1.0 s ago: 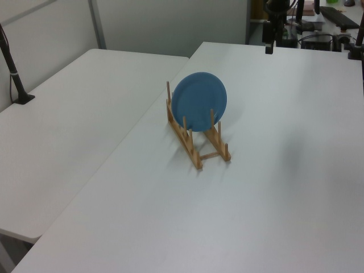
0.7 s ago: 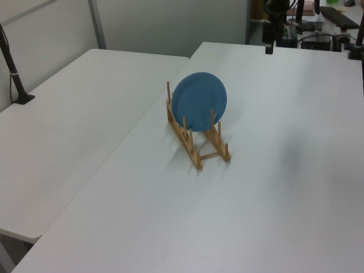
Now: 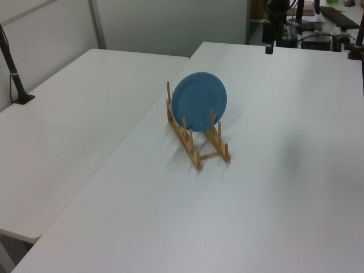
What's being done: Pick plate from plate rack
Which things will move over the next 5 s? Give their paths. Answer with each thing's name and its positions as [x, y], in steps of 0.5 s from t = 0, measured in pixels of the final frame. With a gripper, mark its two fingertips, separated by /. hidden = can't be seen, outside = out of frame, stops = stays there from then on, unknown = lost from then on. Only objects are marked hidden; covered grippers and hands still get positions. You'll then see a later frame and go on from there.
blue plate: [199, 102] [199, 102] [199, 102] [199, 102] [198, 102] [198, 101] [197, 99] [194, 94] [193, 86] [197, 67] [236, 78]
wooden plate rack: [197, 125] [197, 125] [197, 125] [197, 125] [197, 125] [197, 125] [194, 126] [188, 128] stops
gripper: [278, 41]/[269, 54] [278, 42]/[269, 54] [263, 44]/[255, 56] [232, 62]/[229, 70] [216, 71]/[213, 77] [213, 76]/[211, 81] [212, 75]/[210, 78] [212, 73]/[211, 75] [211, 67]/[210, 68] [216, 49]/[215, 50] [246, 54]/[246, 55]

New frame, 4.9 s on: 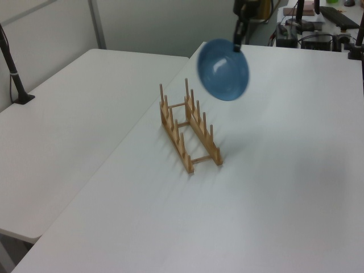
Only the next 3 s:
blue plate: [223, 70] [267, 97] [289, 131] [294, 139] [297, 143] stops
gripper: [236, 50]/[236, 51] [265, 75]/[265, 76] [279, 112]/[280, 112] [285, 123]/[287, 125] [268, 99]/[275, 108] [269, 58]/[267, 70] [277, 40]/[269, 53]

